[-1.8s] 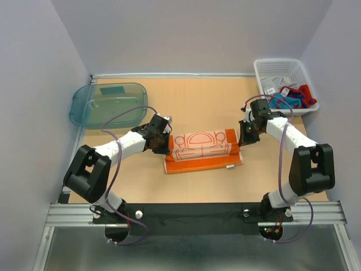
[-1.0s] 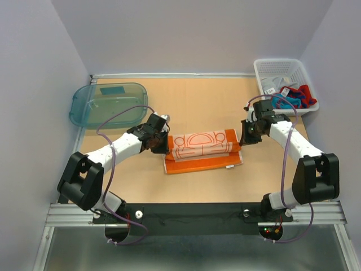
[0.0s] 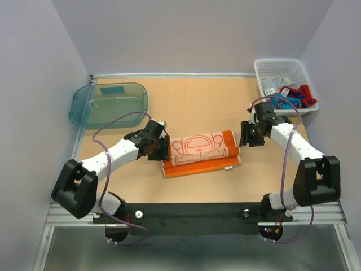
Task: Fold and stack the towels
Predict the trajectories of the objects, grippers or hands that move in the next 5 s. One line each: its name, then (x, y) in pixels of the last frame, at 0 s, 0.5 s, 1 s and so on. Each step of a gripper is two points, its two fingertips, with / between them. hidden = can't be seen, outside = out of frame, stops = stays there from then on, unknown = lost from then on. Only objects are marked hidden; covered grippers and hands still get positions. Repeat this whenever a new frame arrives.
orange and white towel: (201, 154) (201, 154) (201, 154) (204, 149) (208, 143) (208, 143) (208, 143) (208, 143) (208, 141) stops
robot's left gripper: (161, 159)/(171, 159) (172, 146)/(181, 146) (172, 174)/(177, 174) (170, 163)/(174, 162) (167, 146)/(176, 145) (131, 140)/(148, 134) (125, 143)/(142, 137) (126, 143)/(143, 137) (134, 150)/(149, 143) (152, 155)/(164, 145) (165, 149)/(175, 139)
robot's right gripper: (238, 145)/(247, 145) (218, 139)/(226, 139) (226, 165)/(234, 166) (235, 152)/(242, 155) (235, 140)/(246, 141) (185, 164)/(195, 154) (176, 170)/(182, 161) (179, 165)/(180, 163) (180, 157)/(180, 157) (176, 154)/(176, 154) (176, 153)/(176, 153)

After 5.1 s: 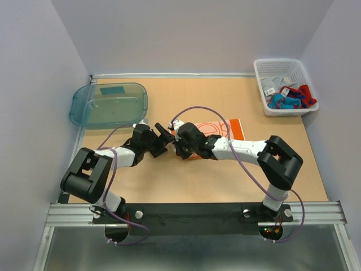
orange and white towel: (208, 139) (207, 140) (205, 140) (203, 137) (170, 109) (153, 102) (138, 97) (133, 98) (131, 97) (128, 100) (123, 102)
robot's left gripper: (167, 148)/(177, 138) (172, 144)/(180, 134) (174, 143)/(176, 141) (172, 135)/(172, 134) (150, 91)/(150, 91) (118, 86)/(119, 86) (105, 89)/(106, 89) (99, 92)/(99, 92) (96, 94)/(97, 94) (99, 108)/(100, 108) (94, 103)/(94, 103)
robot's right gripper: (176, 153)/(176, 153) (175, 151)/(175, 151) (177, 153)/(177, 153) (179, 153)/(194, 144) (195, 158)/(211, 149) (197, 163)/(213, 153) (192, 164)/(208, 153) (191, 164)/(206, 154) stops

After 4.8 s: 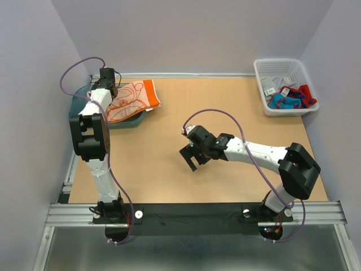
orange and white towel: (125, 102) (120, 103) (114, 105) (113, 106) (111, 107) (109, 107) stops
red and blue towel: (292, 98) (292, 98) (292, 98) (292, 98) (292, 98) (292, 98) (292, 98) (292, 98) (291, 98) (292, 87) (259, 73)
robot's left gripper: (95, 104)/(95, 104) (93, 103)/(94, 103) (90, 103)/(91, 103) (88, 102)/(90, 103) (80, 96)/(95, 101) (96, 90)/(111, 90) (125, 114)/(143, 113) (134, 131)/(151, 131) stops
robot's right gripper: (191, 165)/(205, 154) (190, 165)/(204, 153) (189, 165)/(204, 153) (190, 166)/(204, 154) (189, 165)/(204, 154) (194, 157)/(210, 147) (251, 96)/(269, 100) (285, 95)/(298, 103) (287, 104)/(287, 104) (300, 78)/(300, 78) (255, 44)/(255, 44)

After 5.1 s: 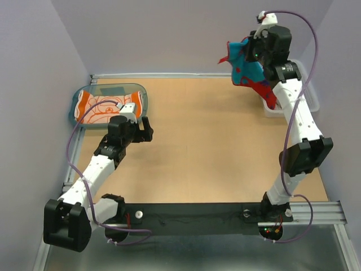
red and blue towel: (251, 72) (218, 118) (190, 157) (192, 155) (192, 155) (192, 155) (192, 155) (189, 156) (187, 158) (190, 160) (195, 158)
robot's left gripper: (135, 130)/(152, 130) (135, 126)/(152, 127) (155, 130)/(171, 132) (180, 111)/(190, 113) (184, 113)/(192, 114) (188, 115)/(193, 116) (190, 117)/(190, 117) (187, 113)/(187, 113) (194, 109)/(194, 109) (230, 113)/(237, 115) (207, 131)/(219, 135)
robot's right gripper: (244, 47)/(244, 47) (190, 161)/(191, 159) (212, 130)/(225, 127) (228, 124)/(240, 125) (225, 119)/(237, 120) (225, 115)/(236, 117) (226, 113)/(235, 114) (228, 114)/(228, 114) (227, 105)/(234, 106) (246, 101)/(259, 106) (250, 108)/(258, 111)

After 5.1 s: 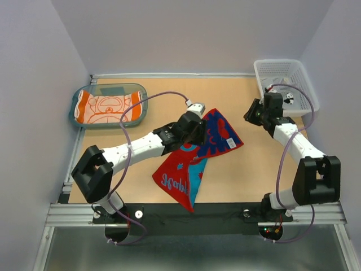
robot's left gripper: (197, 137)/(206, 139) (177, 161)/(183, 162) (170, 164)/(178, 164) (177, 154)/(189, 153) (187, 135)/(195, 135) (175, 151)/(181, 150) (164, 135)/(182, 132) (166, 96)/(180, 99) (171, 95)/(182, 101) (174, 98)/(183, 103) (174, 102)/(183, 107)
robot's right gripper: (244, 116)/(248, 117) (230, 141)/(233, 142) (231, 114)/(236, 115) (226, 119)/(233, 119) (217, 142)/(224, 142) (218, 139)/(225, 138) (220, 126)/(232, 123) (228, 107)/(234, 105) (223, 107)/(227, 105) (223, 108)/(226, 107) (222, 108)/(223, 108)

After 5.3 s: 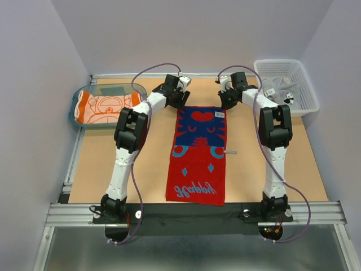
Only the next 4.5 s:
red and blue towel: (199, 155) (198, 155) (198, 154) (198, 145) (197, 128) (197, 133) (198, 144) (198, 147) stops
robot's left gripper: (174, 102)/(183, 107) (177, 103)/(184, 107) (181, 106)/(182, 106) (177, 101)/(177, 101) (174, 83)/(174, 83) (172, 88)/(172, 88) (174, 119)/(174, 119) (175, 129)/(175, 129) (175, 137)/(175, 137) (175, 157)/(175, 157)
robot's right gripper: (223, 108)/(223, 108) (222, 108)/(222, 108) (222, 108)/(222, 108) (220, 99)/(220, 99) (219, 81)/(219, 81) (223, 87)/(223, 87) (224, 115)/(224, 115) (225, 125)/(225, 125) (225, 137)/(225, 137) (226, 153)/(226, 153)

